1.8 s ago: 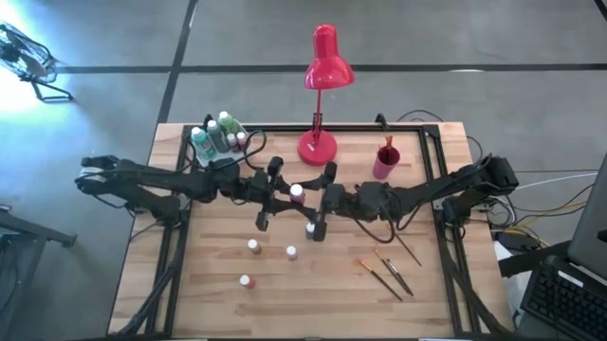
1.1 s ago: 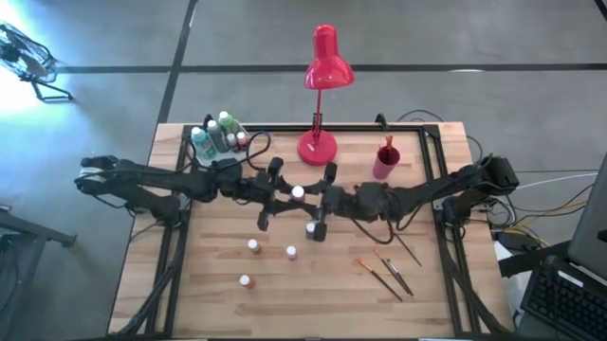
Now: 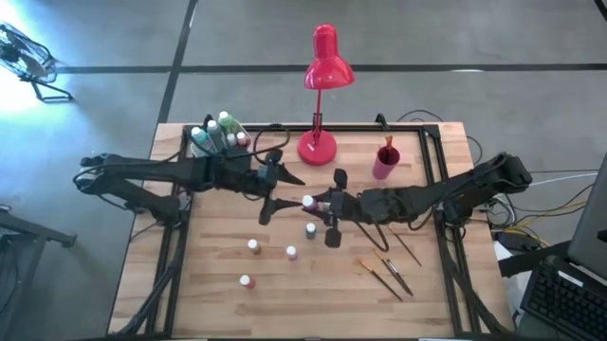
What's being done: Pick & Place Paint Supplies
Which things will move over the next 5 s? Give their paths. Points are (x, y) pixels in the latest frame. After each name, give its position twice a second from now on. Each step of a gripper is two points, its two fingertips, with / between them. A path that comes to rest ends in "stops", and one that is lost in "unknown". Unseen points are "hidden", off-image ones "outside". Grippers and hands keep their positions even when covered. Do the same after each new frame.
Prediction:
purple paint bottle: (309, 204) (308, 202) (309, 203) (310, 203) (307, 200) (300, 194) (287, 182) (256, 159) (239, 151) (234, 149) (234, 148)
robot's left gripper: (304, 183)/(302, 202) (308, 184)/(304, 204) (307, 189)/(303, 209) (313, 191)/(309, 210) (312, 193)/(309, 206) (311, 195)/(309, 204) (288, 173)/(289, 182) (252, 148)/(256, 155) (233, 143)/(239, 147) stops
robot's right gripper: (302, 205)/(303, 198) (303, 206)/(304, 200) (303, 207)/(304, 200) (303, 207)/(304, 200) (303, 207)/(305, 200) (303, 207)/(305, 200) (311, 210)/(316, 189) (336, 198)/(343, 181) (351, 185)/(360, 172) (353, 180)/(364, 166) (354, 179)/(364, 167)

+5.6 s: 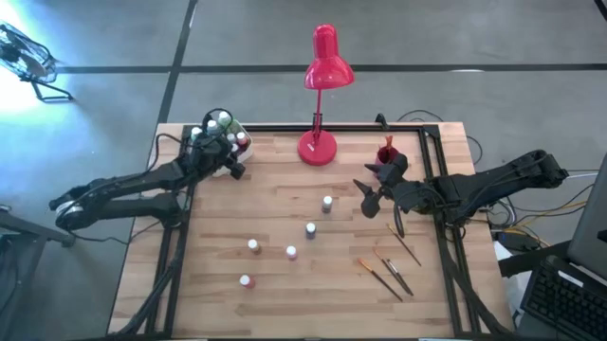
robot's left gripper: (232, 144)/(237, 149) (234, 144)/(240, 148) (234, 140)/(244, 147) (234, 127)/(246, 136) (253, 141)/(260, 153) (260, 183)/(266, 200) (256, 199)/(261, 216) (251, 221)/(252, 238) (238, 237)/(239, 253) (239, 239)/(241, 254) (243, 236)/(245, 251)
robot's right gripper: (354, 180)/(364, 166) (355, 179)/(364, 167) (354, 180)/(364, 166) (353, 181)/(365, 166) (354, 179)/(364, 167) (354, 179)/(364, 167) (338, 198)/(345, 182) (325, 215)/(330, 200) (325, 211)/(331, 195) stops

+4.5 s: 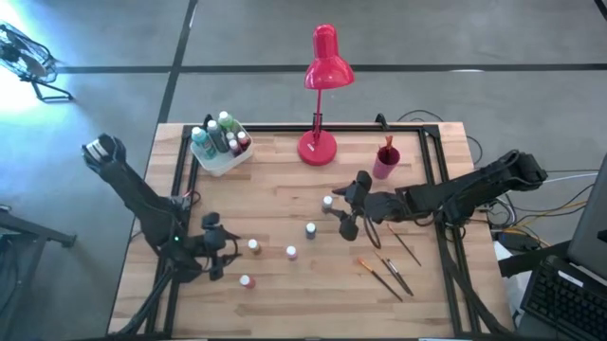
orange paint bottle: (254, 246) (254, 246) (254, 246) (254, 246) (254, 246) (254, 246) (254, 246) (254, 246) (254, 246) (245, 221) (235, 194)
robot's left gripper: (239, 239)/(241, 254) (243, 236)/(245, 251) (244, 239)/(245, 254) (244, 239)/(245, 255) (245, 237)/(246, 252) (247, 236)/(249, 251) (251, 235)/(251, 250) (257, 239)/(257, 254) (257, 240)/(257, 251) (255, 229)/(256, 236) (230, 159)/(236, 164)
robot's right gripper: (326, 208)/(332, 193) (326, 209)/(332, 192) (326, 206)/(333, 188) (326, 205)/(334, 188) (326, 206)/(334, 187) (326, 206)/(334, 187) (326, 203)/(334, 185) (326, 204)/(335, 184) (327, 201)/(335, 184) (327, 201)/(335, 185) (326, 194)/(336, 178)

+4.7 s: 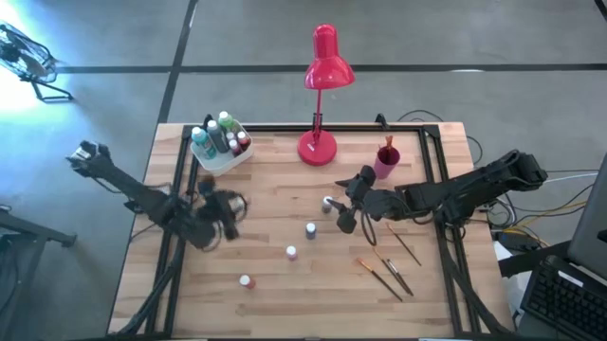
orange paint bottle: (238, 206) (232, 186) (227, 167) (221, 148) stops
robot's left gripper: (244, 194)/(247, 201) (226, 148)/(232, 152) (218, 141)/(224, 144) (217, 140)/(223, 143) (221, 138)/(227, 140) (223, 140)/(229, 142) (220, 135)/(233, 139) (234, 123)/(246, 129) (248, 152)/(255, 164) (239, 225)/(240, 240) (235, 264)/(232, 281)

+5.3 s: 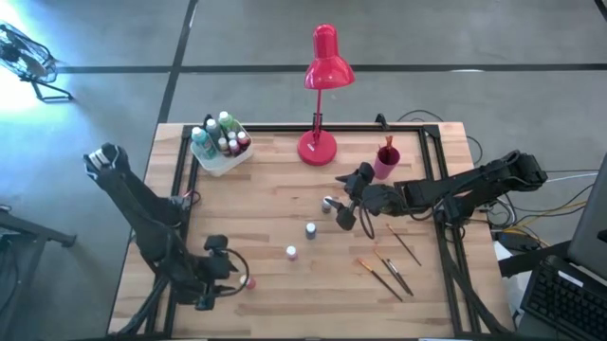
red paint bottle: (248, 281) (248, 281) (248, 281) (248, 281) (248, 281) (249, 280) (249, 256) (243, 212) (226, 168) (221, 160) (217, 153)
robot's left gripper: (237, 271)/(234, 288) (239, 272)/(237, 289) (243, 269)/(241, 286) (246, 269)/(244, 285) (248, 272)/(246, 287) (248, 273)/(246, 286) (248, 269)/(246, 278) (238, 207)/(242, 213) (222, 164)/(228, 169) (211, 150)/(218, 153) (210, 146)/(217, 149)

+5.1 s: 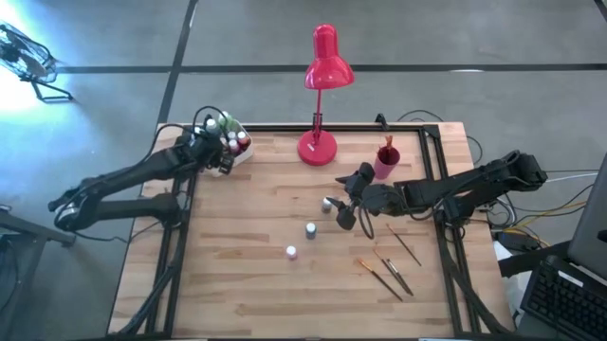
robot's left gripper: (209, 147)/(215, 150) (210, 148)/(217, 150) (212, 147)/(218, 149) (210, 146)/(220, 149) (211, 138)/(223, 142) (217, 125)/(229, 130) (249, 152)/(257, 161) (260, 187)/(265, 198) stops
robot's right gripper: (326, 197)/(335, 180) (327, 196)/(334, 181) (327, 196)/(334, 182) (327, 197)/(335, 181) (327, 197)/(335, 181) (327, 196)/(334, 182) (326, 208)/(331, 193) (365, 215)/(372, 203) (387, 225)/(396, 216) (380, 226)/(389, 217) (383, 227)/(391, 220)

